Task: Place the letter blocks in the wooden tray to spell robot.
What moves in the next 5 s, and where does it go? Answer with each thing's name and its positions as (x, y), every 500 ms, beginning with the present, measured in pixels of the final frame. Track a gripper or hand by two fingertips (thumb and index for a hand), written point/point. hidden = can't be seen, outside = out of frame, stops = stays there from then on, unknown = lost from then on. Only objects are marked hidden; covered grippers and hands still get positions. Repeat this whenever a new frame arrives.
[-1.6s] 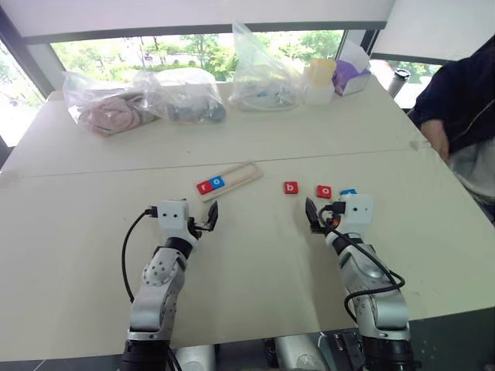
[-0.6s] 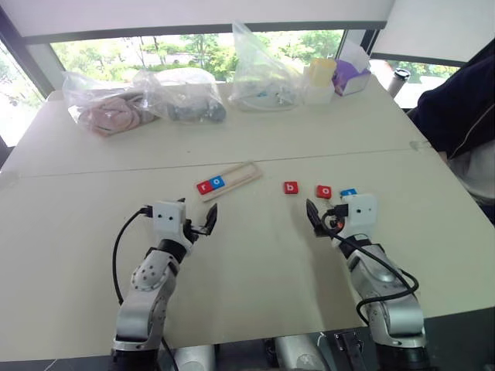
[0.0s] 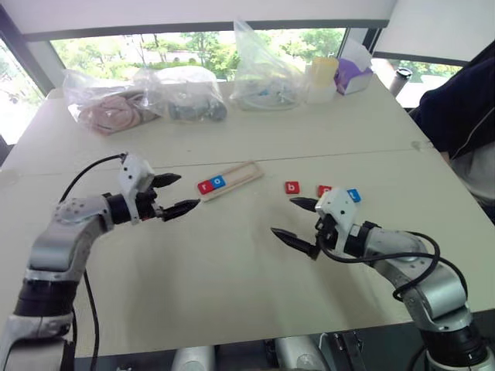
wooden tray: (229, 181) (229, 180) (229, 179) (230, 179) (230, 179) (238, 194) (256, 220) (263, 236) (260, 236) (257, 236) (256, 237)
red letter r block: (205, 187) (205, 186) (205, 186) (206, 185) (207, 186) (213, 199) (227, 221) (233, 234) (230, 235) (227, 236) (225, 237)
blue letter o block: (217, 182) (217, 182) (217, 181) (218, 181) (219, 181) (227, 195) (242, 219) (249, 233) (246, 234) (243, 234) (241, 234)
blue letter t block: (352, 196) (352, 195) (353, 195) (353, 195) (352, 195) (353, 196) hidden hidden hidden hidden (342, 194)
left gripper: (182, 176)/(201, 200) (192, 176)/(207, 200) (201, 176)/(213, 199) (201, 178)/(213, 200) (203, 179)/(214, 200) (211, 191)/(218, 214) (226, 211)/(228, 238) (231, 221)/(232, 251) (220, 215)/(224, 246) (209, 208)/(217, 240) (207, 201)/(216, 236)
right gripper: (270, 228)/(288, 199) (270, 228)/(291, 199) (271, 227)/(293, 199) (270, 227)/(292, 199) (270, 226)/(293, 198) (272, 225)/(295, 196) (283, 221)/(306, 192) (289, 216)/(313, 188) (281, 206)/(305, 183) (273, 197)/(297, 177) (271, 194)/(293, 177)

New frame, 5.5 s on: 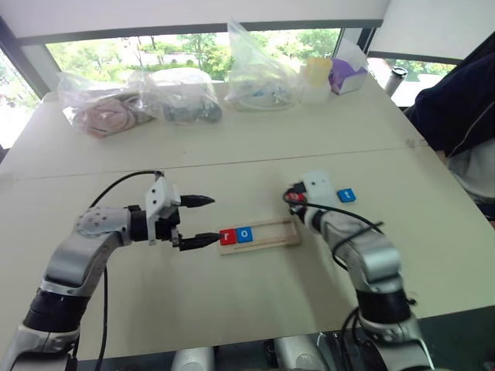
red letter b block: (295, 199) (315, 213) (323, 221) (327, 226) (327, 226) (326, 226) (312, 227) (289, 229) (268, 231) (265, 231) (262, 231)
left gripper: (216, 200)/(224, 235) (225, 206)/(231, 242) (232, 207)/(236, 244) (235, 207)/(239, 245) (234, 206)/(240, 244) (234, 204)/(241, 244) (230, 205)/(237, 244) (221, 209)/(228, 248) (213, 214)/(220, 252) stops
right gripper: (290, 205)/(302, 191) (308, 225)/(320, 205) (316, 241)/(329, 214) (322, 250)/(333, 218) (321, 246)/(330, 214) (320, 243)/(326, 211) (308, 238)/(312, 210) (288, 239)/(287, 216) (270, 240)/(266, 222) (266, 240)/(263, 222) (263, 239)/(259, 222)

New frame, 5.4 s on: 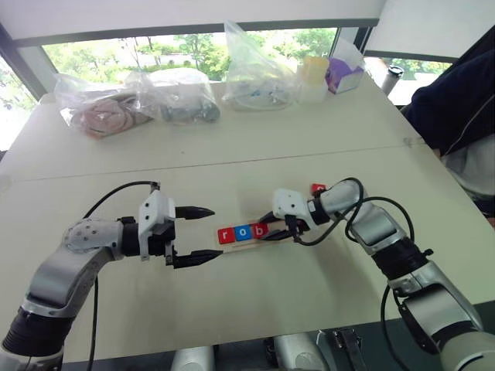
red letter o block: (318, 189) hidden hidden hidden hidden (318, 190) (319, 190) (317, 190) (316, 192) (317, 199) (321, 213)
left gripper: (216, 213)/(224, 251) (217, 212)/(225, 250) (218, 211)/(225, 249) (218, 210)/(227, 249) (221, 209)/(229, 249) (228, 210)/(236, 250) (232, 207)/(239, 247) (231, 208)/(239, 247) (232, 207)/(240, 246) stops
right gripper: (260, 239)/(257, 222) (257, 229)/(256, 207) (253, 217)/(255, 189) (251, 220)/(254, 187) (261, 205)/(270, 177) (305, 176)/(333, 165) (303, 184)/(330, 172) (294, 188)/(320, 175) (301, 193)/(322, 181) (310, 205)/(324, 191) (317, 223)/(327, 201)

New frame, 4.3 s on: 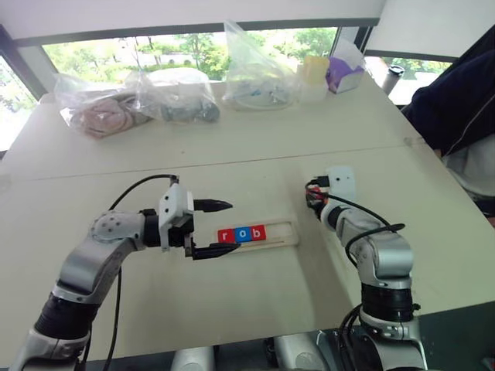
red letter o block: (316, 194) (319, 208) (323, 221) (323, 230) (301, 231) (278, 232) stops
right gripper: (307, 198)/(323, 187) (314, 216)/(326, 197) (321, 234)/(328, 207) (321, 245)/(324, 214) (302, 243)/(302, 218) (283, 240)/(279, 223) (281, 240)/(277, 223) (282, 240)/(278, 222) (282, 243)/(278, 216) (301, 221)/(308, 193) (333, 189)/(355, 170)

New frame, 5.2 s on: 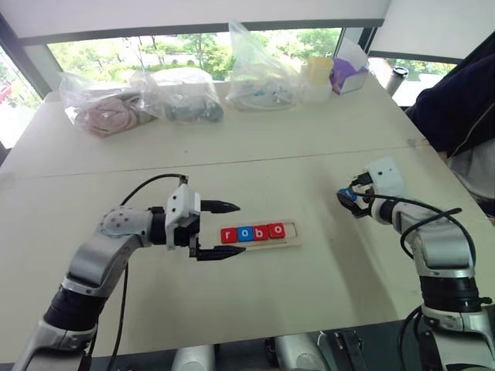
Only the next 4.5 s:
blue letter t block: (347, 196) (340, 199) (328, 225) (329, 225) (328, 226) (321, 227) (302, 228) (293, 230) (287, 228) (287, 229)
right gripper: (336, 192)/(357, 177) (332, 201)/(347, 190) (319, 226)/(336, 218) (311, 232)/(328, 209) (317, 240)/(323, 215) (314, 236)/(315, 219) (296, 237)/(295, 220) (290, 239)/(287, 221) (283, 237)/(280, 220) (283, 246)/(278, 214)
human hand: (447, 156)/(447, 163) (450, 158)/(449, 166) (449, 158)/(449, 166) (448, 158)/(448, 166) (457, 168)/(458, 179) (475, 185)/(476, 199) (479, 184)/(475, 196) (458, 173)/(463, 185) (450, 160)/(452, 170) (450, 160)/(452, 170)

